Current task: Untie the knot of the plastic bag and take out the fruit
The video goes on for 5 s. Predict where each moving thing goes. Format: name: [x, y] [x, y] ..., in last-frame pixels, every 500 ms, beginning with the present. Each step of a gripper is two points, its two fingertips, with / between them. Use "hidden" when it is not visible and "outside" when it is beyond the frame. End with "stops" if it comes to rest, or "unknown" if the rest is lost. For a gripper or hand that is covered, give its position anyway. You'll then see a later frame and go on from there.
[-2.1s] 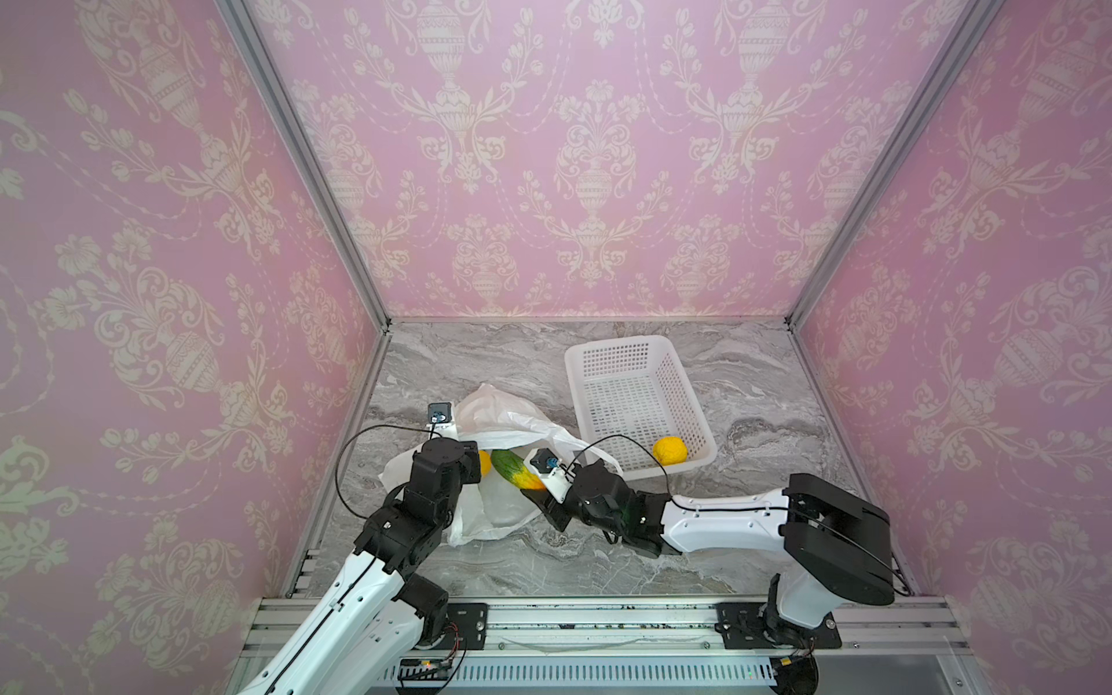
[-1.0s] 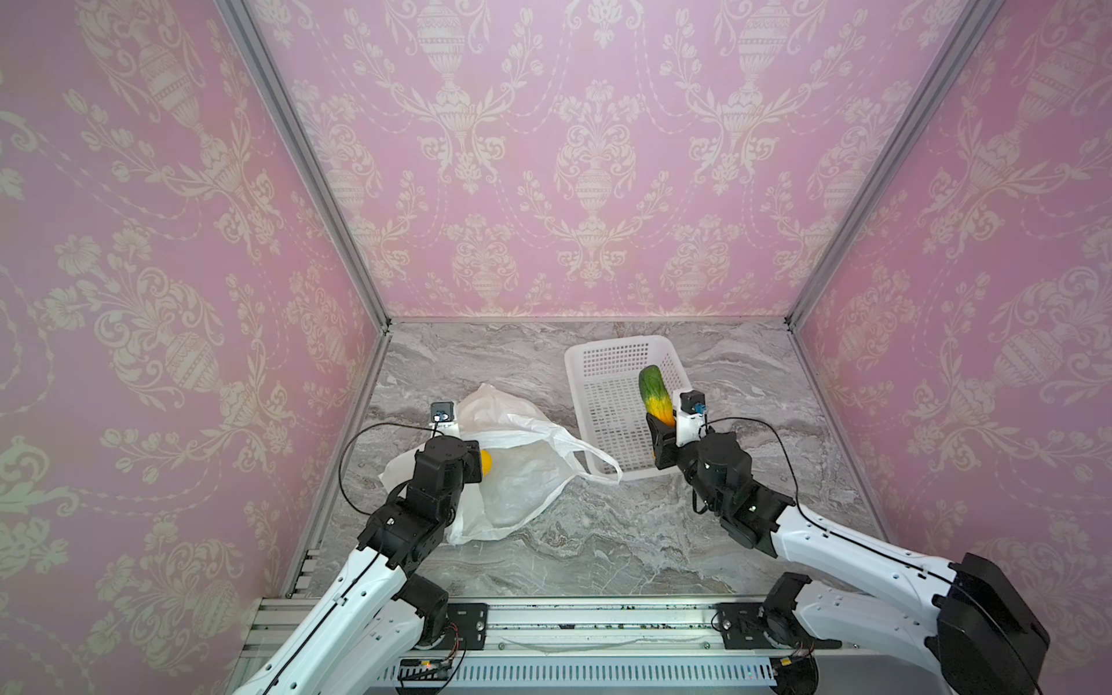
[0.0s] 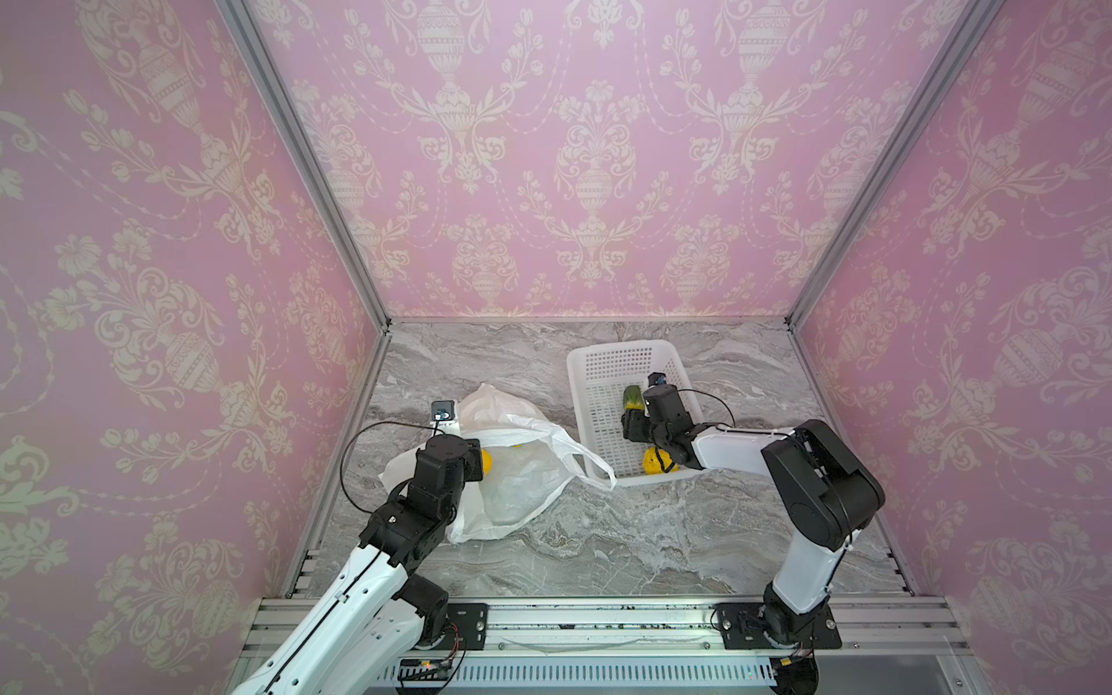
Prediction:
yellow lemon-like fruit: [478, 462] [478, 462] [478, 462] [478, 462] [478, 462] [478, 462] hidden [483, 459] [499, 467] [540, 456] [595, 431]
robot's right gripper: [623, 418]/[647, 420] [633, 413]/[663, 413] [635, 422]/[660, 413] [541, 481]/[554, 462] [508, 509]/[516, 493] [490, 481]/[504, 465] [457, 465]/[477, 444] [462, 465]/[477, 451] [494, 471]/[508, 453] [510, 496]/[521, 470] [571, 450]/[590, 428]

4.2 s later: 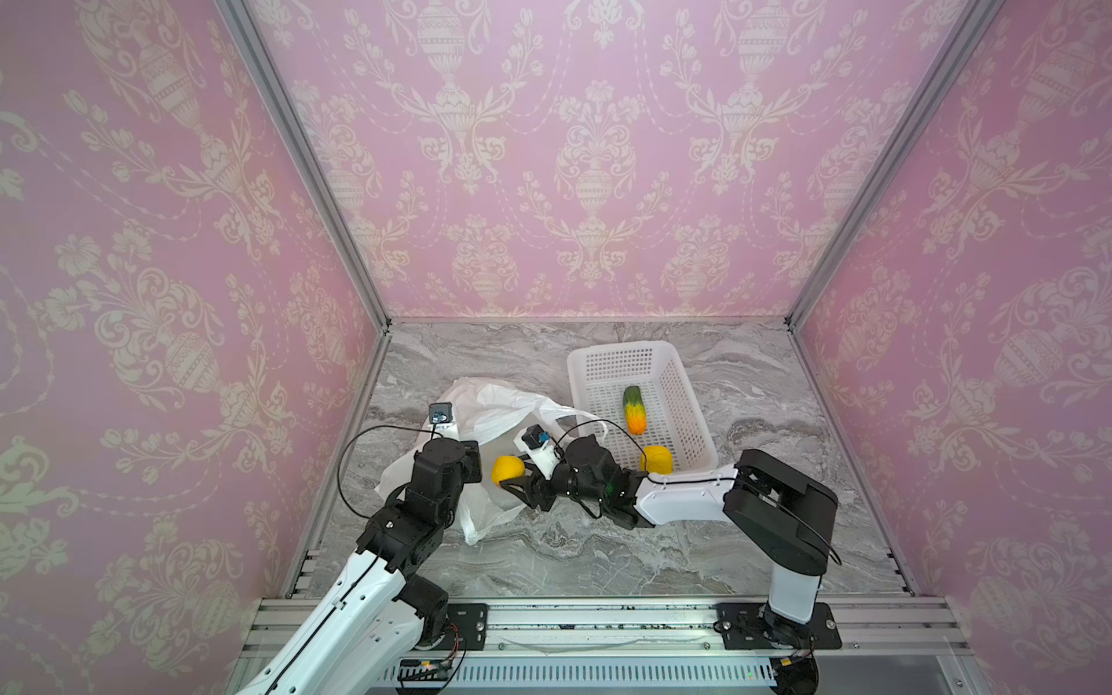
yellow lemon-like fruit: [507, 471] [562, 446] [617, 421] [672, 396] [662, 405] [653, 412] stops
robot's right gripper: [501, 482]/[514, 462] [528, 486]/[541, 459] [607, 430]/[629, 413] [659, 399]/[682, 397] [645, 404]/[666, 406] [643, 411]/[664, 413] [642, 412]/[668, 414] [651, 408]/[678, 407] [606, 447]/[623, 428] [525, 488]/[532, 473] [502, 469]/[516, 447]

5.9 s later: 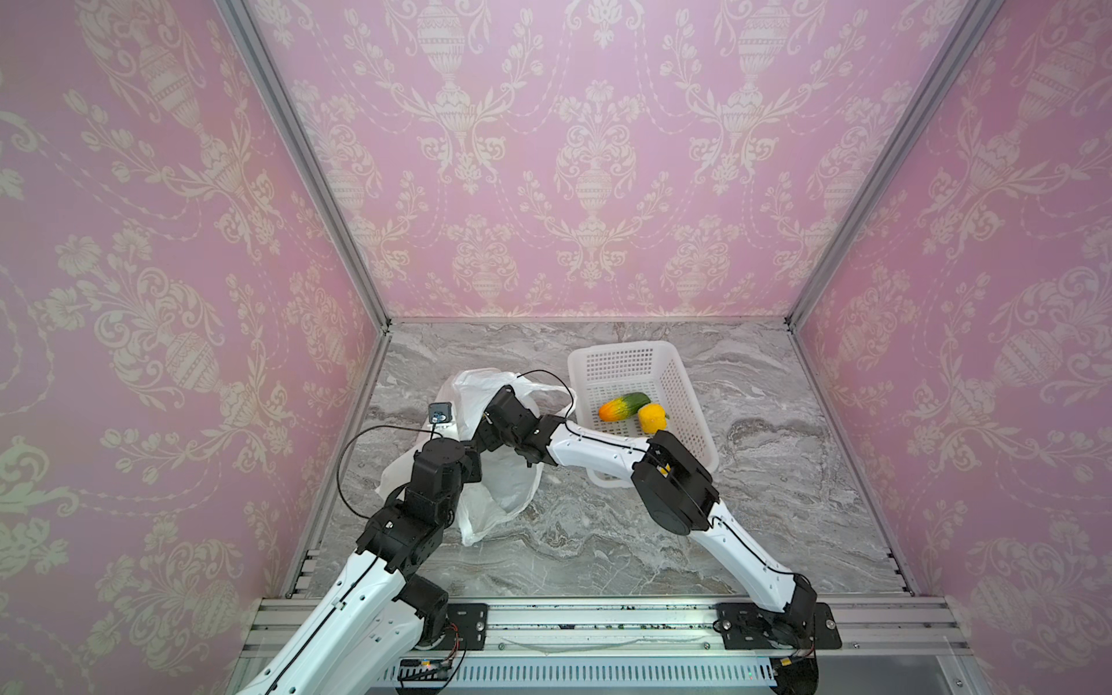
long yellow fruit: hidden hidden [485, 427] [485, 426] [486, 426] [490, 428] [493, 429] [531, 438] [580, 445] [640, 410] [636, 414]
robot's right gripper: [471, 426]/[503, 406] [474, 432]/[495, 419] [491, 445]/[504, 436] [524, 455]/[537, 444] [470, 435]/[500, 414] [466, 438]/[488, 422] [496, 448]/[509, 440] [523, 467]/[534, 457] [581, 459]/[593, 449] [653, 416]/[667, 415] [628, 433]/[640, 432]

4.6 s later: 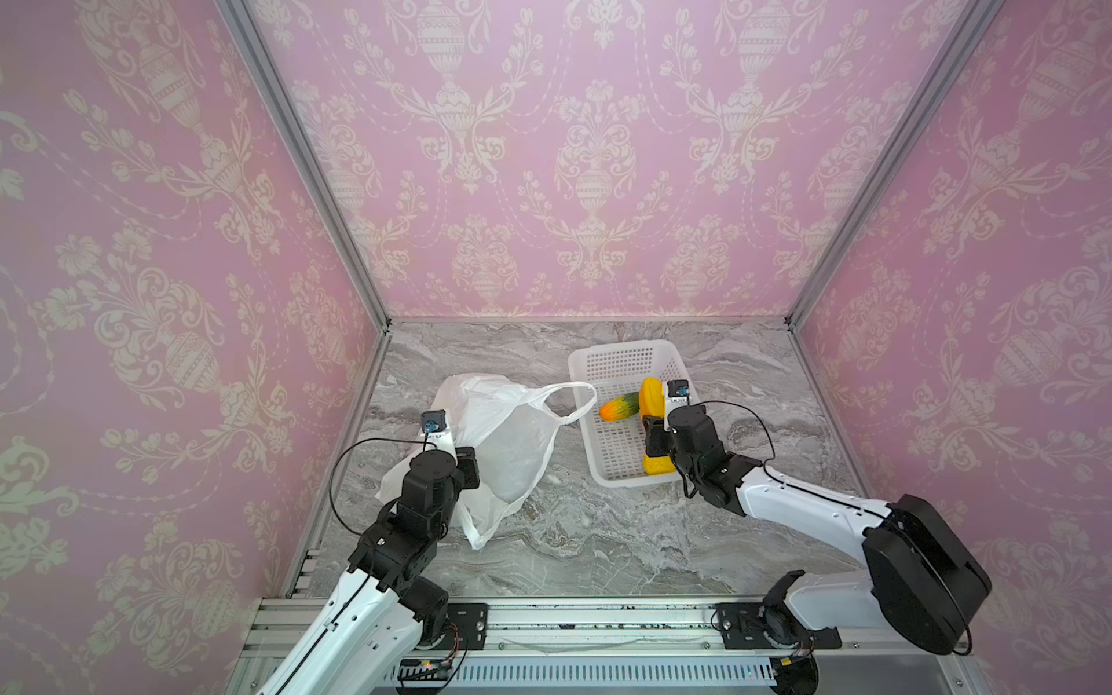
long yellow fruit: [652, 403] [632, 417] [631, 430] [625, 446] stops
robot's right gripper: [644, 418]/[658, 417] [627, 433]/[639, 432] [626, 441]/[651, 439] [616, 464]/[639, 448] [531, 486]/[551, 466] [481, 500]/[503, 480] [442, 540]/[467, 509] [463, 500]/[485, 480] [433, 487]/[461, 463] [417, 488]/[446, 462] [433, 469]/[456, 453]

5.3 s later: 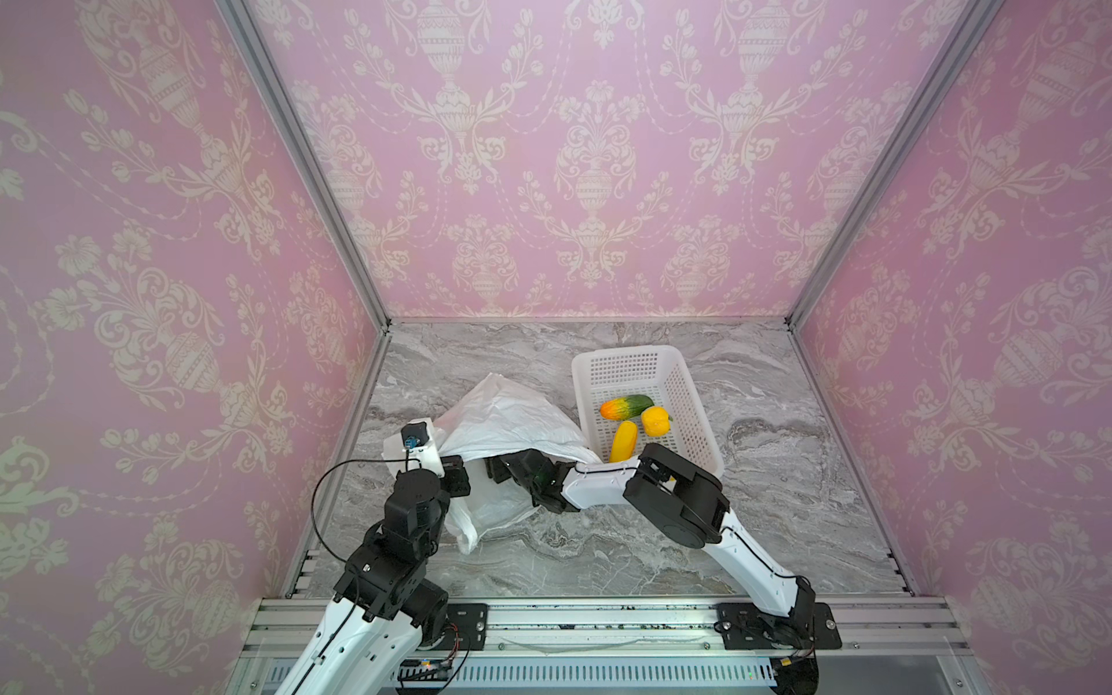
round green fruit: hidden hidden [511, 478] [579, 455] [704, 422] [679, 426] [674, 434] [675, 439] stops
robot's right gripper: [482, 447]/[505, 436] [495, 454]/[518, 442] [486, 487]/[507, 463] [557, 459]/[582, 437] [685, 418]/[714, 418] [669, 426]/[697, 425] [664, 435]/[691, 434] [667, 427]/[705, 427] [627, 471]/[652, 445] [545, 510]/[564, 477] [499, 495]/[517, 468]

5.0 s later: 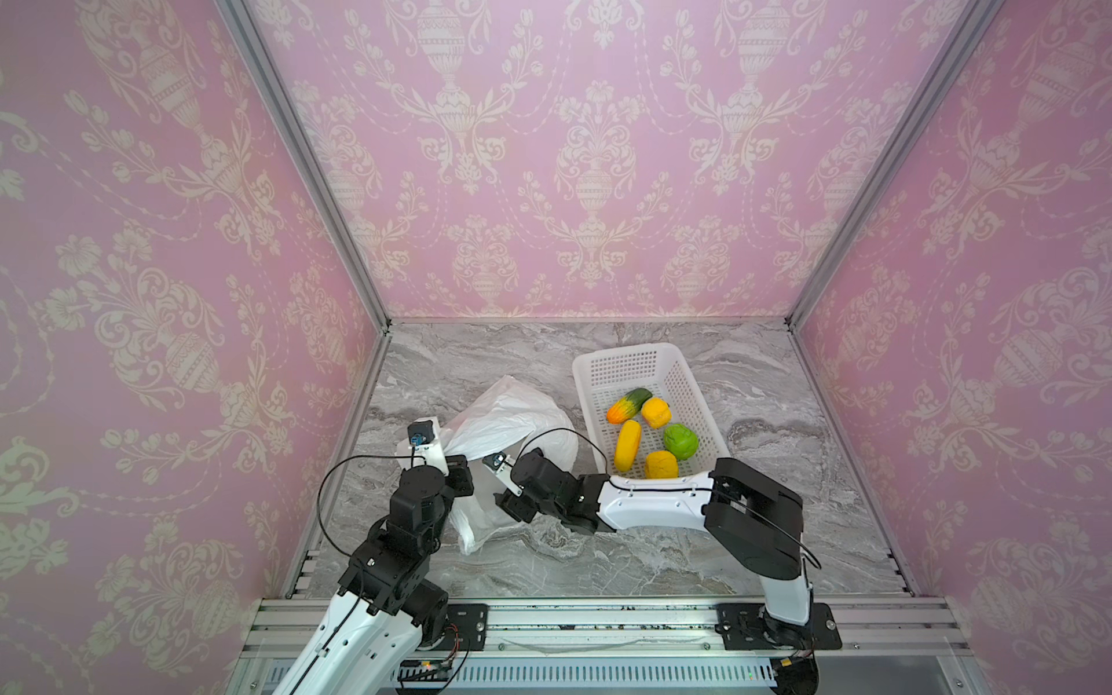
robot's right gripper: [496, 494]/[514, 466] [494, 457]/[517, 433] [505, 450]/[531, 425] [555, 482]/[582, 448] [588, 482]/[620, 446] [620, 467]/[653, 440] [594, 506]/[613, 471] [524, 518]/[533, 499] [509, 477]/[520, 463] [502, 442]/[529, 421] [484, 441]/[515, 415]

